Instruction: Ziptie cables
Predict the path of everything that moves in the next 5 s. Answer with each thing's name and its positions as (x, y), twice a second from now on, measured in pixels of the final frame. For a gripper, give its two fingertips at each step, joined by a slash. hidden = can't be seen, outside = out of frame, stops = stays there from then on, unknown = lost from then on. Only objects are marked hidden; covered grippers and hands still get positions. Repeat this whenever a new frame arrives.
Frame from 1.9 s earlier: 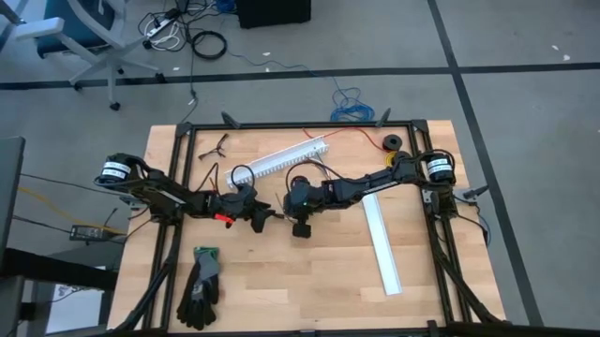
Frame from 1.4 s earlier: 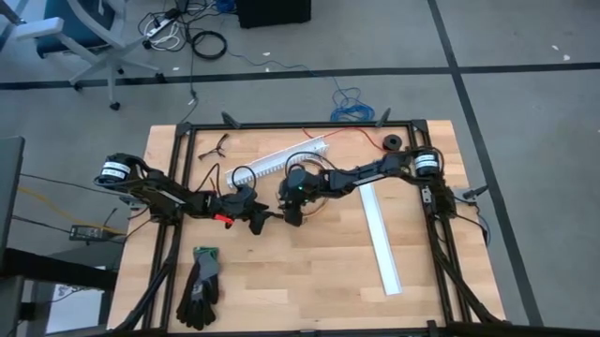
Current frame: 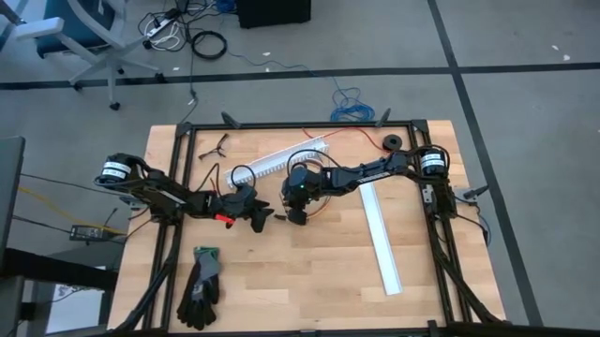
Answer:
multicolored cable bundle: (308, 190) (309, 190) (310, 190) (310, 190) (311, 190) (311, 190) (311, 190) (311, 190) (314, 191) (321, 194) (325, 195)
black zip tie: (286, 208) (287, 208) (291, 212) (293, 215) (294, 217) (295, 217) (296, 217) (292, 210) (294, 209) (312, 206) (325, 204)
black zip tie: (322, 163) (322, 163) (322, 163) (322, 163) (322, 163) (322, 163) (322, 163) (322, 163) (325, 164) (329, 168) (332, 170)
robot's left gripper: (270, 204)/(274, 211) (270, 204)/(275, 210) (271, 204)/(275, 210) (271, 204)/(275, 210) (266, 207)/(271, 213) (266, 207)/(270, 213) (266, 207)/(270, 213) (266, 207)/(271, 213) (275, 204)/(279, 211) (286, 206)/(289, 213) (311, 201)/(314, 209)
robot's right gripper: (282, 204)/(283, 200) (283, 207)/(283, 202) (282, 196)/(282, 196) (292, 200)/(292, 200) (287, 202)/(287, 202) (285, 206)/(286, 201) (286, 209)/(288, 202) (287, 197)/(287, 197) (292, 197)/(292, 197) (308, 199)/(308, 199) (312, 206)/(312, 206)

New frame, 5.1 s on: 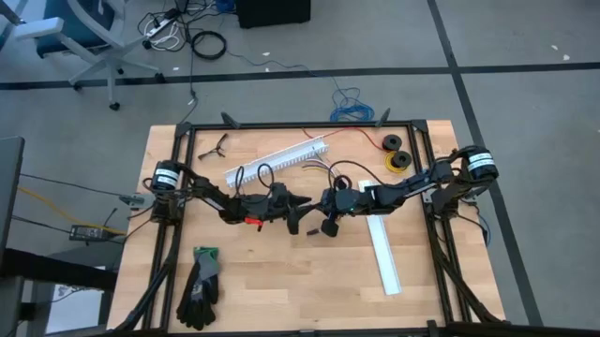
robot's left gripper: (312, 199)/(315, 206) (318, 195)/(321, 201) (331, 193)/(334, 198) (332, 194)/(332, 194) (322, 188)/(322, 189) (320, 188)/(320, 188) (321, 190)/(323, 194) (328, 198)/(329, 203) (325, 198)/(327, 203) (324, 190)/(327, 196) (328, 190)/(330, 195)
robot's right gripper: (313, 206)/(313, 206) (324, 195)/(324, 195) stops

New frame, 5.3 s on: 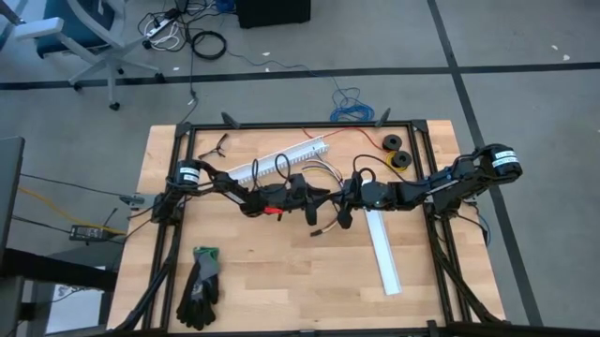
robot's left gripper: (330, 191)/(332, 195) (331, 193)/(331, 193) (330, 194)/(330, 194) (330, 191)/(330, 191) (327, 181)/(327, 181) (316, 171)/(316, 171) (307, 169)/(307, 169) (316, 174)/(317, 176) (317, 169)/(318, 174) (333, 196)/(333, 204) (335, 214)/(337, 223)
robot's right gripper: (326, 197)/(326, 197) (327, 199)/(327, 198) (329, 204)/(331, 198) (332, 204)/(333, 203) (344, 207)/(344, 207) (353, 209)/(353, 209) (356, 212)/(356, 212) (347, 215)/(349, 211) (340, 205)/(343, 198) (357, 192)/(360, 185) (358, 197)/(360, 190)

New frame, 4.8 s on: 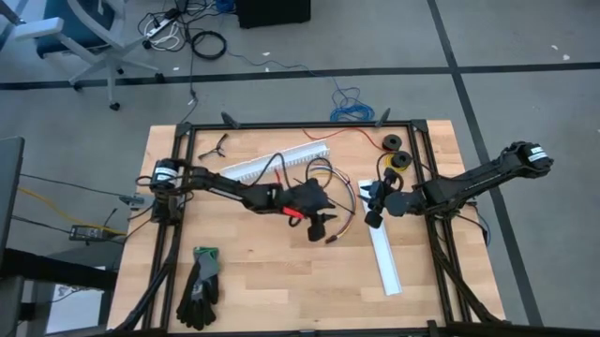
multicolored cable bundle: (337, 201) (336, 201) (335, 201) (330, 192) (340, 156) (339, 125) (334, 117) (320, 125) (310, 134) (304, 142) (304, 146)
black zip tie: (324, 196) (323, 195) (323, 192) (318, 195) (296, 124) (302, 121) (304, 123) (298, 120) (294, 113) (277, 114) (277, 125)
black zip tie: (344, 177) (344, 177) (344, 177) (347, 159) (369, 141) (357, 117) (348, 114) (335, 127) (329, 139) (336, 157) (335, 142)
white slotted cable duct: (277, 163) (277, 163) (277, 163) (277, 162) (277, 162) (277, 162) (280, 162) (279, 163) (275, 166) (262, 168) (266, 168)
robot's left gripper: (335, 207)/(336, 216) (337, 224)/(340, 233) (331, 229)/(333, 235) (314, 194)/(314, 195) (308, 128)/(308, 129) (322, 104)/(322, 105) (340, 93)/(341, 94) (307, 134)/(307, 135) (283, 142)/(283, 143) (260, 150)/(259, 151) (271, 162)/(270, 163)
robot's right gripper: (357, 195)/(360, 189) (360, 205)/(362, 199) (361, 212)/(363, 206) (359, 208)/(361, 202) (357, 205)/(360, 199) (358, 195)/(361, 189) (358, 195)/(361, 189) (358, 194)/(361, 188) (358, 194)/(361, 188) (356, 192)/(360, 186) (348, 182)/(349, 176)

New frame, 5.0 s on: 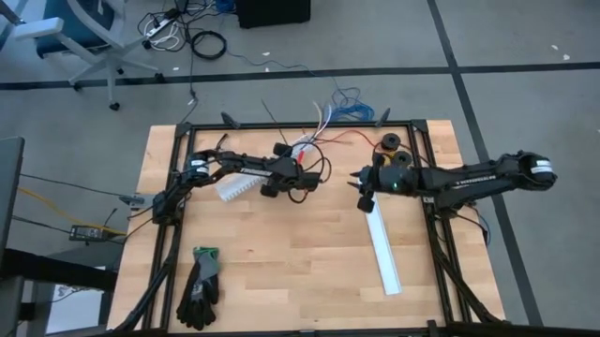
multicolored cable bundle: (304, 146) (306, 159) (308, 167) (309, 167) (309, 167) (313, 168) (316, 171) (314, 173) (311, 175) stops
black zip tie: (277, 125) (287, 142) (290, 153) (289, 153) (296, 154) (295, 148) (291, 148) (287, 150) (281, 150) (272, 150) (281, 152)
black zip tie: (335, 142) (347, 148) (349, 155) (349, 156) (350, 157) (359, 167) (361, 168) (358, 166) (357, 167) (357, 168) (363, 171)
white slotted cable duct: (266, 168) (279, 185) (282, 195) (283, 196) (284, 195) (285, 184) (289, 179) (292, 179) stops
robot's left gripper: (271, 162)/(270, 163) (285, 179)/(285, 180) (288, 187)/(287, 188) (287, 188)/(287, 188) (288, 188)/(288, 188) (278, 183)/(278, 183) (264, 181)/(263, 182) (258, 186)/(258, 187) (254, 188)/(254, 189) (258, 189)/(258, 189) (268, 189)/(269, 191)
robot's right gripper: (348, 182)/(349, 176) (346, 173)/(347, 167) (326, 171)/(326, 165) (320, 168)/(319, 162) (326, 172)/(324, 166) (332, 171)/(332, 171) (340, 169)/(340, 169) (345, 174)/(345, 174) stops

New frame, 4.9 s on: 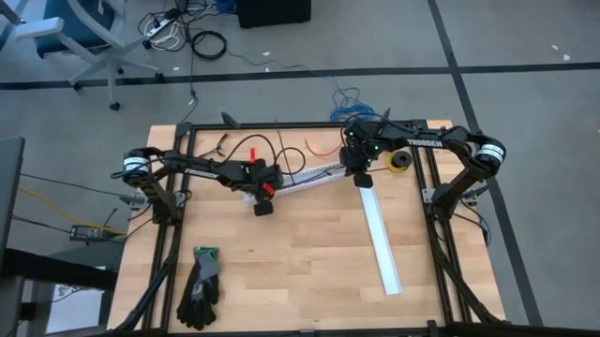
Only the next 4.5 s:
black zip tie: (365, 170) (356, 171) (356, 171) (356, 171) (356, 171) (356, 171) (356, 171) (354, 173) (352, 174) (350, 175)
robot's left gripper: (269, 189)/(269, 191) (255, 191)/(256, 192) (259, 190)/(259, 192) (253, 191)/(254, 197) (257, 189)/(259, 197) (255, 186)/(256, 194) (255, 189)/(257, 196) (258, 184)/(261, 191) (281, 171)/(284, 178) (297, 174)/(299, 182)

